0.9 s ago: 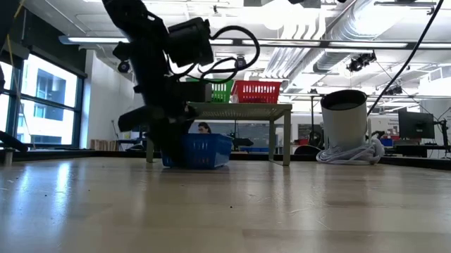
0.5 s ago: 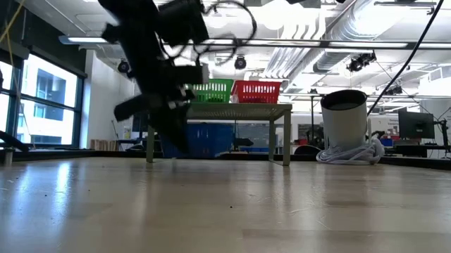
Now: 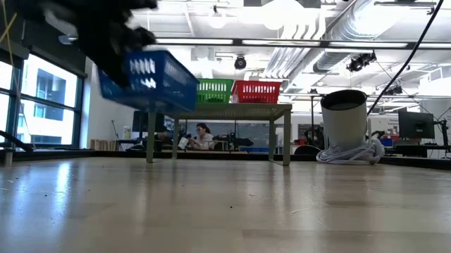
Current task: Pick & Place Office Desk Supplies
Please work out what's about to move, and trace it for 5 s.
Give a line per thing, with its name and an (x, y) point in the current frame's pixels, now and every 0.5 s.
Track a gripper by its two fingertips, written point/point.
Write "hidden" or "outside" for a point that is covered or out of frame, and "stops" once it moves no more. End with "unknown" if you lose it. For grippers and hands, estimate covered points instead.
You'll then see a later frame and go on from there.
blue plastic basket: (148, 82) (128, 56) (160, 73) (163, 82) (168, 87) stops
robot's left gripper: (132, 91)/(132, 91) (110, 55)/(110, 55) (154, 70)/(154, 70) (159, 90)/(159, 90) (163, 91)/(163, 91) (165, 90)/(164, 90) (170, 88)/(168, 88) (184, 80)/(181, 81) (195, 42)/(192, 44) outside (97, 4)/(97, 4)
robot's right gripper: outside outside outside outside outside outside outside outside outside outside/(258, 13) outside

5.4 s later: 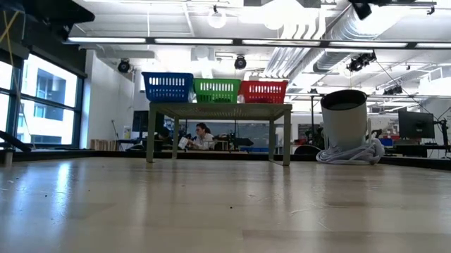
robot's left gripper: (96, 17)/(96, 17) (106, 37)/(106, 37) (101, 52)/(101, 52) (105, 63)/(105, 63) (107, 66)/(107, 66) (106, 67)/(106, 67) (109, 50)/(109, 50) (110, 34)/(110, 34) (108, 62)/(108, 62) stops
robot's right gripper: outside (359, 38)/(359, 38) (366, 66)/(366, 66) (366, 66)/(366, 66) (348, 76)/(348, 76) (347, 72)/(347, 72) (341, 77)/(341, 77) stops

